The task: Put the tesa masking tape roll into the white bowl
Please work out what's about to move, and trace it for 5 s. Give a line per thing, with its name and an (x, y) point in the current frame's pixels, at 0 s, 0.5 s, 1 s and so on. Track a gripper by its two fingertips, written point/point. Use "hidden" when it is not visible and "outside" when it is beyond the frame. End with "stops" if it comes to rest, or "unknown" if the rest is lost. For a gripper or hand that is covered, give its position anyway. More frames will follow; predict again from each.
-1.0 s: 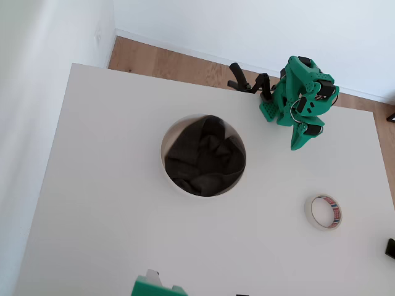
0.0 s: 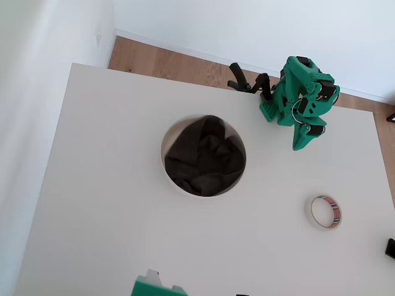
masking tape roll: (323, 212) (323, 212) (323, 212) (323, 212) (323, 212) (323, 212) (323, 212) (323, 208) (325, 205) (345, 199) (314, 179)
gripper: (294, 152)/(294, 152) (295, 150)/(295, 151) (303, 160)/(303, 160) (309, 189)/(313, 204) (311, 196)/(316, 211) (318, 194)/(324, 209) (316, 192)/(320, 206) (318, 191)/(320, 196) (319, 190)/(319, 192) (342, 192)/(343, 194) (310, 169)/(311, 170)

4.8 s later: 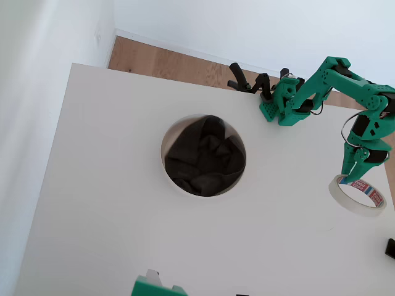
masking tape roll: (357, 195) (249, 155) (193, 144) (183, 156) stops
gripper: (342, 181)/(343, 182) (254, 145)/(253, 146) (199, 139)/(198, 139) (193, 143)/(187, 144) (194, 144)/(194, 144) (209, 145)/(209, 145) (305, 163)/(305, 163) (322, 146)/(322, 146) (301, 152)/(301, 152) (295, 151)/(295, 151) (291, 151)/(291, 151)

